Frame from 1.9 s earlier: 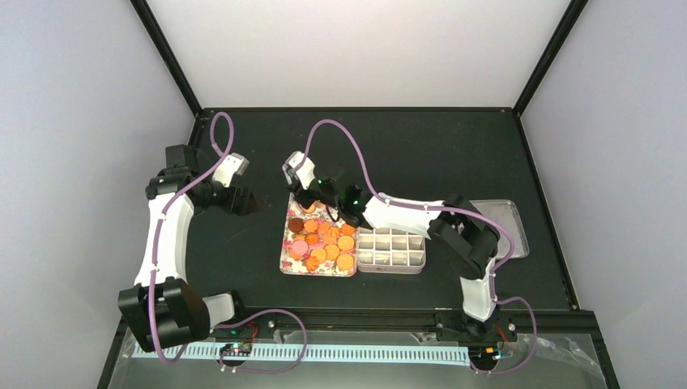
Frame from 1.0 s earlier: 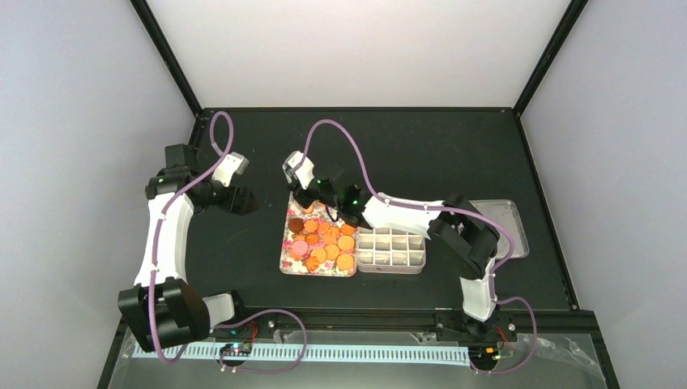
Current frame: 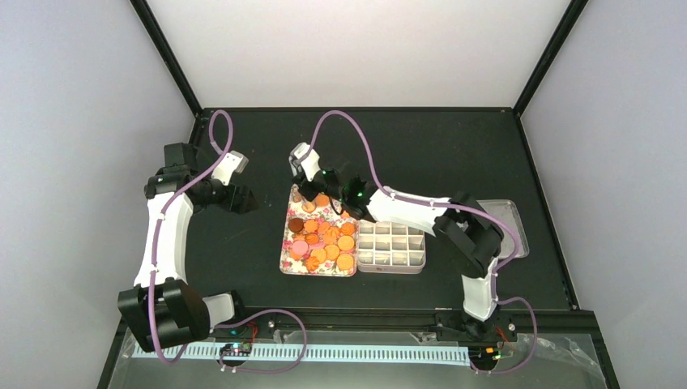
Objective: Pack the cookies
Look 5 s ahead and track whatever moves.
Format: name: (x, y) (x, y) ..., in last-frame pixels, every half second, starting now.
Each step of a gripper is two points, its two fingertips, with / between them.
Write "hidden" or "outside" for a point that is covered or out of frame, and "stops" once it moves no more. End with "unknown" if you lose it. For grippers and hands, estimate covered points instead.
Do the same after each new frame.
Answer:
round orange cookie: (309, 206) (309, 206) (309, 206) (309, 207) (310, 208) (310, 208) (310, 208) (308, 209) (308, 209) (317, 203) (369, 196)
small metal tongs: (297, 184) (295, 187) (297, 194) (298, 194) (299, 193) (299, 191) (301, 193) (299, 194) (299, 192) (312, 183) (368, 179)
robot's right gripper: (289, 174)/(294, 167) (285, 176)/(293, 167) (285, 186)/(291, 177) (287, 185)/(294, 176) (287, 184)/(295, 175) (290, 178)/(298, 169) (292, 182)/(300, 173) (287, 186)/(293, 178) (286, 184)/(292, 177) (300, 169)/(307, 162) (366, 160)/(375, 154)

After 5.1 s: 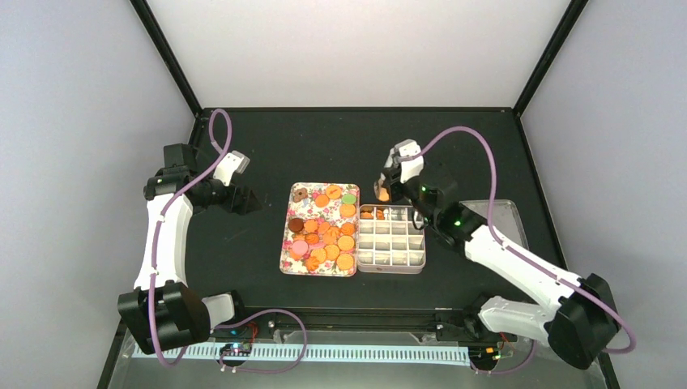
round orange cookie: (383, 194) (396, 207) (399, 212) (399, 214) (398, 216) (398, 216) (398, 216) (398, 216) (398, 216) hidden hidden
small metal tongs: (383, 177) (396, 188) (396, 186) (397, 184) (399, 185) (369, 181) (333, 177) (310, 175) (308, 180) (304, 187) (307, 183)
robot's right gripper: (381, 162)/(389, 157) (391, 171)/(401, 166) (390, 172)/(403, 166) (391, 157)/(399, 153) (391, 168)/(398, 165) (385, 160)/(391, 156) (316, 157)/(322, 152) (302, 162)/(311, 155) (301, 165)/(311, 157) (295, 177)/(302, 169) (298, 173)/(305, 166)

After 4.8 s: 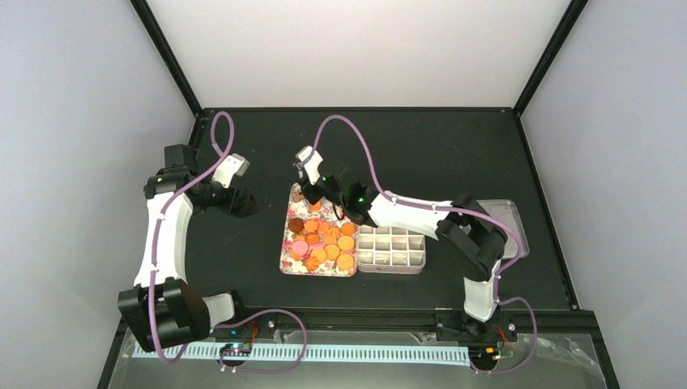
round orange cookie: (316, 205) (344, 194) (395, 195) (413, 211) (414, 214) (414, 217) hidden hidden hidden hidden hidden
small metal tongs: (304, 188) (340, 174) (396, 175) (412, 186) (410, 181) (407, 175) (364, 185) (319, 196) (292, 203) (300, 201) (303, 202)
robot's right gripper: (296, 175)/(303, 168) (320, 151)/(328, 145) (399, 156)/(408, 153) (409, 170)/(418, 167) (407, 171)/(421, 168) (401, 159)/(414, 155) (314, 184)/(324, 175) (288, 198)/(296, 188) (284, 195)/(291, 185) (288, 193)/(294, 185) (295, 194)/(301, 185)

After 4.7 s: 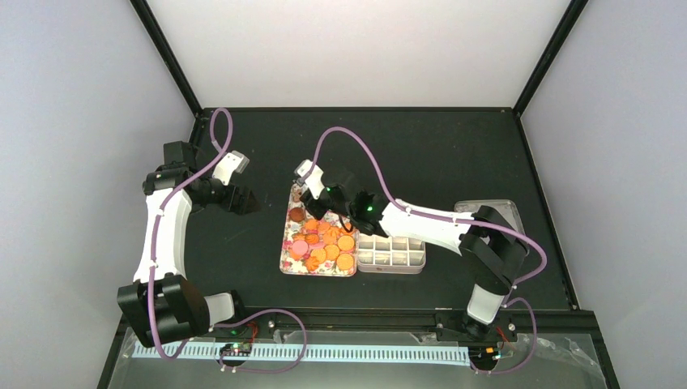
scalloped orange cookie: (312, 225) (312, 225) (312, 225) (309, 225) (309, 222) (335, 200) (365, 209) (372, 220) (370, 223) stops
small metal tongs: (303, 201) (303, 203) (302, 205) (300, 204) (300, 201) (331, 183) (362, 191) (369, 200) (361, 199) (348, 191) (333, 188)
robot's right gripper: (296, 193)/(302, 185) (295, 195)/(301, 186) (293, 195)/(300, 185) (291, 200)/(297, 190) (293, 197)/(297, 191) (315, 171)/(320, 165) (360, 185)/(365, 180) (358, 191)/(362, 186) (356, 193)/(361, 187) (356, 194)/(362, 186) (320, 183)/(325, 175)

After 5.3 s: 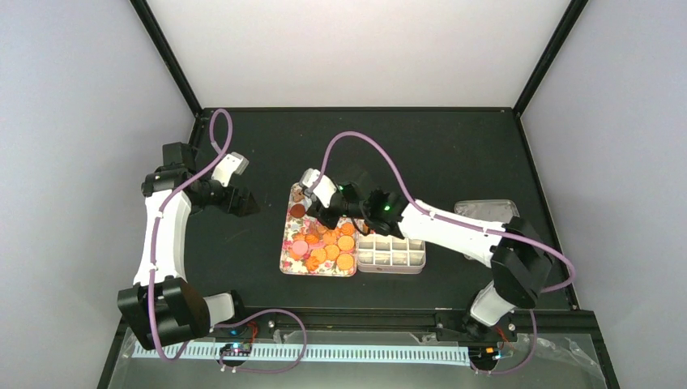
dark orange swirl cookie: (312, 239) (316, 232) (317, 231) (317, 231) (318, 231) (314, 231) (338, 201) (383, 216) (385, 220) (386, 224) (383, 229)
small metal tongs: (310, 212) (309, 209) (307, 207) (306, 208) (304, 208) (303, 208) (335, 181) (377, 193) (380, 198) (380, 202) (377, 204)
robot's right gripper: (301, 207)/(306, 197) (303, 203)/(309, 192) (300, 198)/(304, 191) (298, 193)/(302, 186) (294, 200)/(299, 191) (293, 201)/(296, 195) (320, 170)/(324, 165) (367, 180)/(372, 175) (371, 184)/(376, 179) (370, 191)/(375, 186) (366, 195)/(374, 186)

